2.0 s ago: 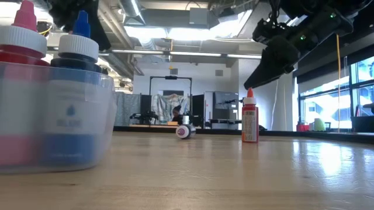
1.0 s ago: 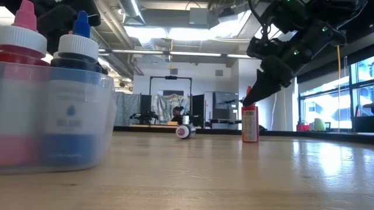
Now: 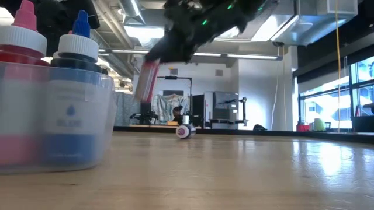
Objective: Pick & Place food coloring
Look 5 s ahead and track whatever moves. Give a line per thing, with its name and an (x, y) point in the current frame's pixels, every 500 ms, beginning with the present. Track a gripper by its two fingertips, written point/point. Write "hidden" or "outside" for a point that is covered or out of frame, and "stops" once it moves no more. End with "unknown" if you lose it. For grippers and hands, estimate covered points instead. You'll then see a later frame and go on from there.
orange food coloring bottle: (148, 76) (131, 108) (130, 114) stops
robot's left gripper: (99, 82)/(97, 78) (96, 84)/(92, 78) (96, 84)/(93, 78) (97, 83)/(94, 77) (115, 64)/(109, 56) (138, 27)/(133, 14) (140, 32)/(132, 11) (141, 70)/(141, 60) (135, 85)/(135, 80) (137, 90)/(135, 85) (135, 96)/(132, 93)
robot's right gripper: (146, 57)/(148, 60) (125, 90)/(129, 93) (128, 94)/(132, 96) (149, 77)/(151, 80) (197, 63)/(196, 69) (243, 43)/(239, 50) (248, 45)/(243, 53) stops

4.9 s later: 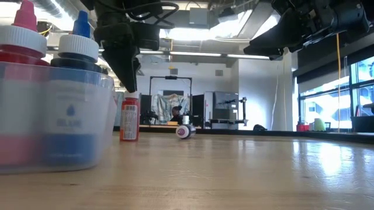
orange food coloring bottle: (130, 114) (130, 114) (95, 79) (60, 43) (25, 8) (1, 9) (0, 24) (0, 44) hidden hidden hidden
robot's left gripper: (135, 96)/(132, 93) (134, 100)/(132, 98) (133, 101)/(132, 100) (120, 40)/(120, 34) outside outside (2, 11)/outside outside outside outside (105, 45)/(106, 42)
robot's right gripper: (248, 45)/(243, 51) (248, 46)/(243, 52) (248, 48)/(243, 53) (249, 49)/(243, 55) (249, 49)/(243, 55) (248, 48)/(244, 55) (248, 48)/(244, 55) (248, 48)/(244, 55) (249, 49)/(244, 56) (246, 41)/(242, 49) (222, 48)/(220, 54)

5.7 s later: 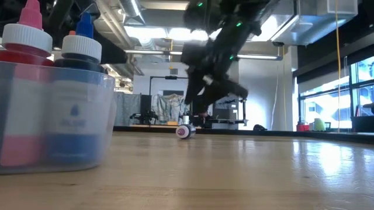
purple food coloring bottle: (186, 132) (186, 132) (186, 132) (185, 129) (177, 116) (169, 103) (167, 96) (173, 102) (175, 110) (176, 116) (176, 116)
robot's left gripper: (127, 59)/(125, 54) (125, 64)/(123, 59) stops
robot's right gripper: (194, 111)/(186, 103) (191, 133)/(179, 124) (189, 137)/(176, 129) (184, 136)/(176, 131) (150, 75)/(150, 72) (149, 72)/(151, 73) (160, 75)/(162, 79) (171, 92)/(172, 94) (171, 99)/(173, 101) (169, 96)/(173, 98) (171, 72)/(175, 77)

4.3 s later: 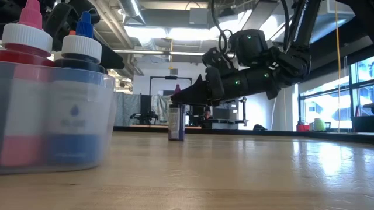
purple food coloring bottle: (176, 116) (176, 116) (176, 116) (176, 116) (176, 116) (176, 116) (176, 116) (176, 116) (174, 106) (156, 66) (120, 52)
robot's left gripper: (124, 66)/(122, 61) (125, 65)/(123, 60) (125, 65)/(123, 60) (126, 65)/(124, 54) (155, 46)/(157, 37) (188, 70)/(190, 65) (178, 97)/(179, 95) (176, 105)/(176, 103) (176, 104)/(176, 103) (154, 43)/(155, 39) outside
robot's right gripper: (170, 99)/(173, 101) (168, 83)/(173, 87) (189, 73)/(188, 77) (240, 52)/(232, 64) (250, 51)/(238, 64) (251, 54)/(238, 66) (252, 59)/(239, 69) (252, 60)/(239, 70) (249, 64)/(239, 73) stops

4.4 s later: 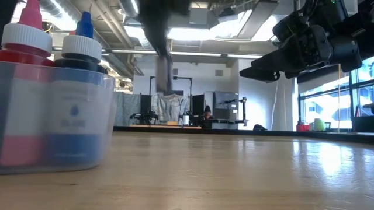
purple food coloring bottle: (164, 68) (127, 55) (91, 41) (55, 28) (57, 62) (57, 86) (54, 95) stops
robot's left gripper: (164, 61)/(165, 58) outside outside (60, 15)/(53, 2) (62, 40)/(55, 29) (63, 54)/(54, 45) (63, 55)/(53, 45) (114, 4)/outside (143, 43)/(145, 38) (116, 57)/(116, 51) (104, 60)/(103, 54)
robot's right gripper: (249, 65)/(239, 74) (249, 65)/(239, 73) (245, 55)/(236, 65) (245, 55)/(236, 66) (245, 56)/(236, 67) (245, 56)/(236, 67) (246, 56)/(236, 67) (247, 52)/(237, 64) (274, 49)/(258, 64) (285, 48)/(270, 63) (287, 41)/(273, 57)

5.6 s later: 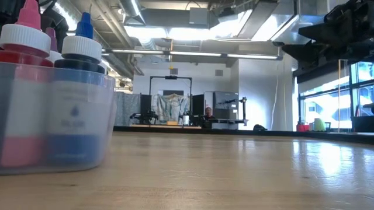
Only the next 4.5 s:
robot's left gripper: (100, 66)/(98, 60) (102, 60)/(100, 54) stops
robot's right gripper: (296, 32)/(281, 48) (300, 29)/(287, 45) (294, 36)/(285, 50) (288, 56)/(285, 61) stops

